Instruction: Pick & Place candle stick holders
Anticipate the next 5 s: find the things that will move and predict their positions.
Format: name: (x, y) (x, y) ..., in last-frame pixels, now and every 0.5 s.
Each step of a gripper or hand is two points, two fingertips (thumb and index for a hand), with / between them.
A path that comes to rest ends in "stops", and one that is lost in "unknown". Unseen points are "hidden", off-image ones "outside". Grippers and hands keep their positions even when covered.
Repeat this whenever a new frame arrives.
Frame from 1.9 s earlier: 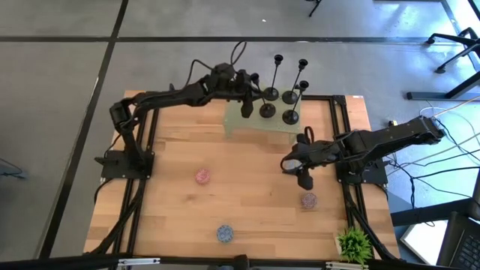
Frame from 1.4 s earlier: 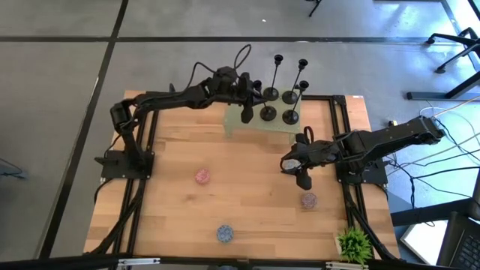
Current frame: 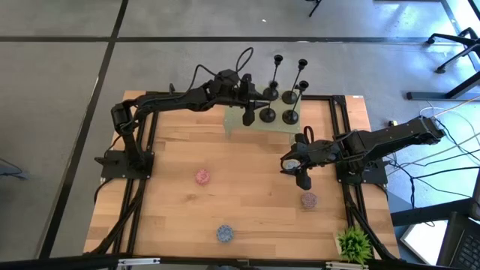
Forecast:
robot's left gripper: (269, 100)/(269, 104) (257, 102)/(258, 107) (219, 132)/(218, 136) (200, 142)/(200, 147) (195, 161)/(194, 165) (197, 164)/(197, 168) (198, 168)/(197, 174) (197, 169)/(196, 181) (203, 169)/(201, 182) (209, 170)/(207, 184) (212, 170)/(210, 183)
robot's right gripper: (281, 172)/(281, 160) (276, 167)/(276, 155) (266, 168)/(268, 156) (267, 176)/(267, 164) (265, 177)/(265, 165) (264, 176)/(263, 163) stops

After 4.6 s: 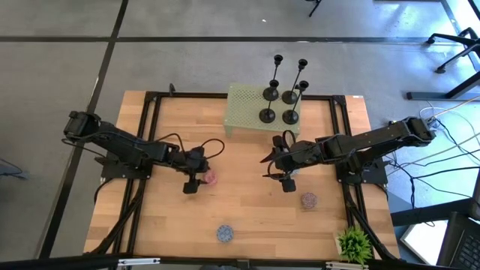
pink patterned candle tin: (209, 177) (207, 178) (205, 179) (202, 179) (200, 179) (198, 178) (197, 178) (195, 178) stops
robot's left gripper: (210, 170)/(208, 183) (212, 170)/(210, 184) (216, 172)/(213, 186) (205, 171)/(203, 185) (203, 171)/(201, 185) (203, 174)/(201, 187) (203, 175)/(200, 187) (198, 173)/(196, 186) (195, 174)/(194, 188) stops

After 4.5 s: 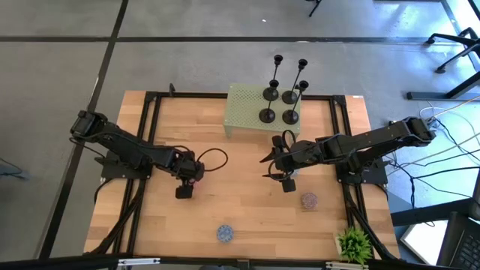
pink patterned candle tin: (191, 180) (192, 180) (192, 179) (209, 151) (226, 122) (242, 99) (250, 95) stops
human hand: outside outside outside outside outside (213, 266)/(210, 257) (226, 260)/(222, 245) (225, 257)/(221, 239) (227, 257)/(223, 240) outside outside
robot's left gripper: (194, 173)/(193, 188) (193, 174)/(192, 189) (193, 174)/(191, 188) (210, 151)/(208, 166) (230, 106)/(231, 122) (244, 90)/(246, 104) (251, 89)/(252, 102) (249, 85)/(251, 99) (252, 84)/(254, 99) (250, 85)/(253, 101) (235, 111)/(235, 128)

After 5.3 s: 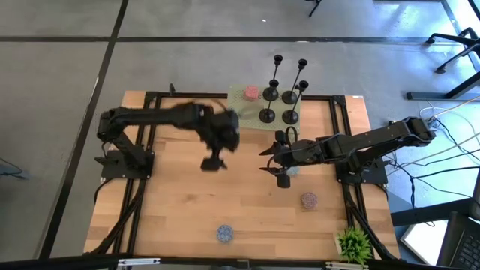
blue patterned candle tin: (225, 233) (225, 233) (225, 233) (225, 233) (225, 233) (225, 234) (225, 234) (226, 235) (226, 234) (228, 233) (234, 218)
robot's left gripper: (232, 153)/(226, 169) (224, 192)/(212, 207) (227, 202)/(219, 217) (228, 220)/(220, 236) (228, 224)/(221, 241) (228, 226)/(221, 243) (229, 226)/(222, 243) (228, 226)/(223, 243) (230, 225)/(224, 242) (234, 225)/(228, 242) (239, 216)/(236, 231)

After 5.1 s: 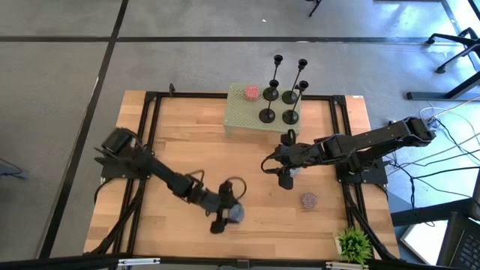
blue patterned candle tin: (235, 214) (241, 139) (245, 119) (247, 112) stops
robot's left gripper: (241, 208)/(239, 223) (245, 132)/(249, 146) (244, 104)/(250, 116) (248, 105)/(254, 117) (252, 107)/(256, 120) (253, 103)/(257, 118) (248, 97)/(251, 114) (226, 103)/(228, 121) (225, 109)/(226, 127) (227, 113)/(228, 131) (227, 117)/(228, 134)
robot's right gripper: (266, 170)/(267, 159) (266, 172)/(267, 160) (266, 172)/(267, 160) (266, 172)/(267, 160) (266, 172)/(267, 160) (266, 172)/(267, 160) (263, 171)/(264, 159) (262, 161)/(265, 149) (280, 170)/(286, 157) (287, 169)/(298, 160) (285, 171)/(297, 164)

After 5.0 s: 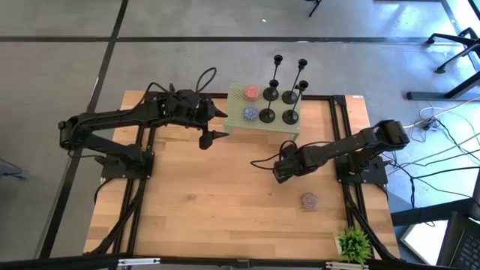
robot's left gripper: (227, 117)/(228, 134) (228, 117)/(229, 134) (228, 117)/(229, 134) (228, 117)/(229, 134) (228, 117)/(229, 134) (228, 117)/(229, 134) (227, 117)/(229, 134) (227, 117)/(229, 134) (227, 117)/(229, 134) (227, 117)/(229, 134) (225, 127)/(226, 144)

